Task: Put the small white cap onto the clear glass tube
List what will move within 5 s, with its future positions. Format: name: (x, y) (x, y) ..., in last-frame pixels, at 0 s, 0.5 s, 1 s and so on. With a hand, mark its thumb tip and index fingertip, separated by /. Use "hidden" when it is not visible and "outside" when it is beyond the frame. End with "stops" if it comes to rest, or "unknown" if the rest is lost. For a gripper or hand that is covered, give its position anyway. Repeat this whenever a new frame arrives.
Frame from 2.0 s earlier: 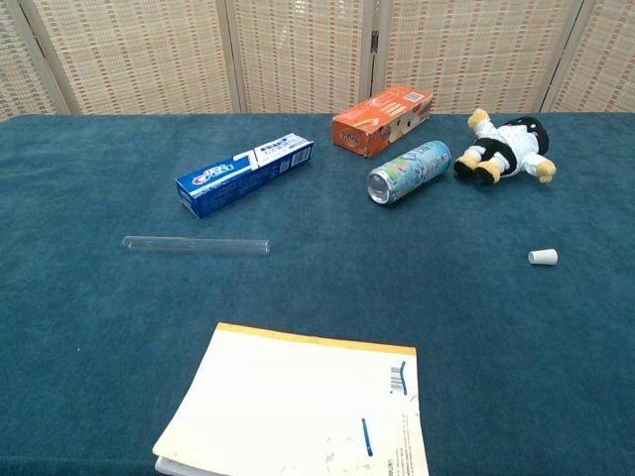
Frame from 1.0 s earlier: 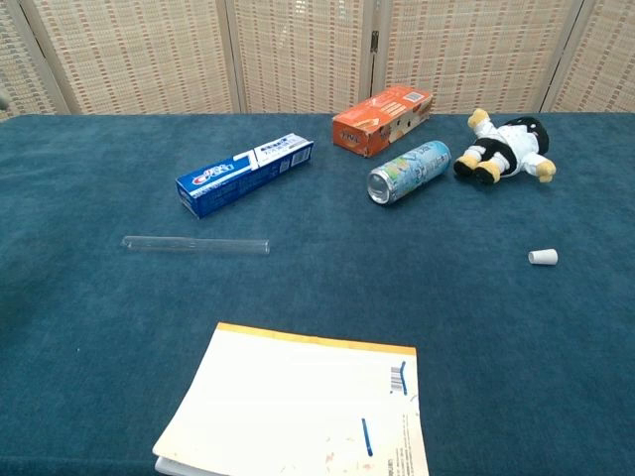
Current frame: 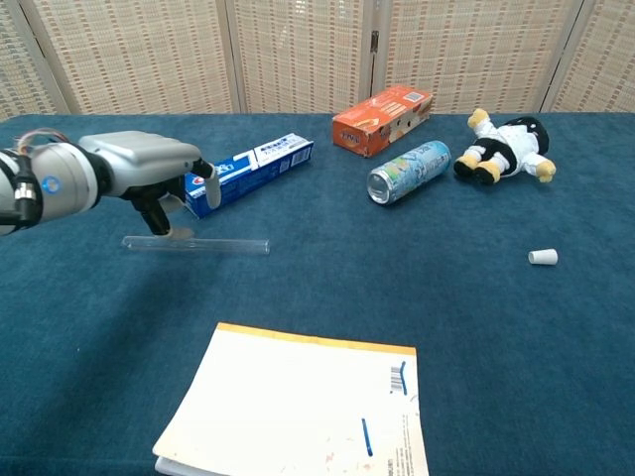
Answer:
clear glass tube: (196, 245) (196, 245) (197, 248) (195, 252) (194, 251) (176, 226) (123, 191) (98, 184) (91, 192) (84, 200) (85, 208)
small white cap: (543, 257) (543, 257) (543, 257) (543, 257) (543, 257) (543, 257) (543, 257) (543, 257) (543, 257) (537, 256) (521, 255)
left robot hand: (190, 233)/(214, 205) (208, 247)/(223, 225) (202, 260)/(215, 240) (200, 265)/(209, 247) (201, 260)/(205, 245) (182, 234)/(188, 217) (128, 200)/(134, 180) (101, 193)/(108, 173) (94, 202)/(101, 181) (87, 210)/(95, 188) (88, 219)/(94, 197)
right robot hand: outside outside outside outside outside outside outside outside (628, 234)/(592, 244) (601, 242)/(554, 254) (581, 229)/(535, 240)

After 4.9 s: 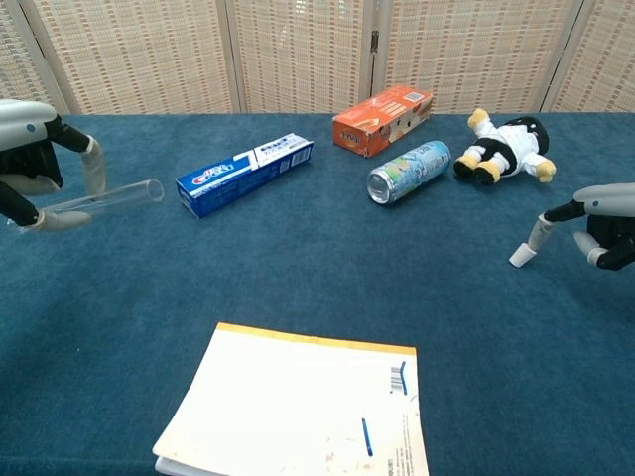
clear glass tube: (86, 206) (80, 213) (85, 220) (82, 224) (79, 227) (82, 229) (78, 229) (79, 229) (81, 221) (144, 169) (199, 135)
small white cap: (522, 255) (519, 255) (519, 255) (519, 255) (519, 255) (519, 255) (519, 255) (519, 254) (520, 250) (467, 146) (406, 64)
left robot hand: (89, 217)/(95, 195) (83, 224)/(91, 203) (87, 233)/(96, 211) (83, 236)/(91, 215) (80, 240)/(88, 218) (83, 242)/(91, 220) (80, 243)/(88, 221) (81, 242)/(88, 220) (82, 234)/(89, 212) (144, 179)/(149, 161) (199, 144)/(204, 128)
right robot hand: (576, 235)/(532, 248) (593, 212)/(543, 218) (632, 212)/(579, 171) (587, 214)/(552, 184) (534, 252)/(509, 231) (530, 258)/(509, 240) (524, 256)/(506, 242) (524, 255)/(509, 243) (524, 252)/(511, 240) (472, 145)/(459, 132) (413, 62)/(400, 48)

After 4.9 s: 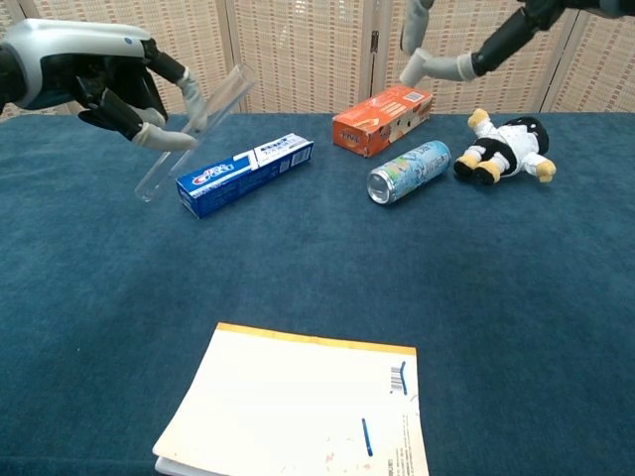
clear glass tube: (195, 134) (219, 139) (240, 142) (249, 142) (251, 144) (254, 148) (249, 152) (219, 173) (217, 218) (236, 240) (244, 248)
small white cap: (416, 67) (369, 52) (332, 44) (320, 50) (319, 59) (314, 72) (315, 94) (299, 136) (299, 213) (316, 247) (318, 262)
left robot hand: (195, 143)/(199, 127) (218, 147)/(222, 133) (239, 150)/(243, 135) (249, 150)/(252, 135) (252, 151)/(255, 136) (255, 153)/(258, 137) (250, 155)/(255, 140) (225, 178)/(230, 163) (227, 226)/(232, 210) (247, 249)/(252, 234) (237, 237)/(247, 220)
right robot hand: (423, 65)/(410, 52) (376, 49)/(363, 35) (340, 41)/(326, 27) (328, 47)/(314, 33) (326, 57)/(313, 42) (319, 67)/(309, 54) (319, 75)/(314, 62) (362, 79)/(334, 40) (457, 72)/(427, 30) (505, 76)/(476, 33) (541, 75)/(512, 36)

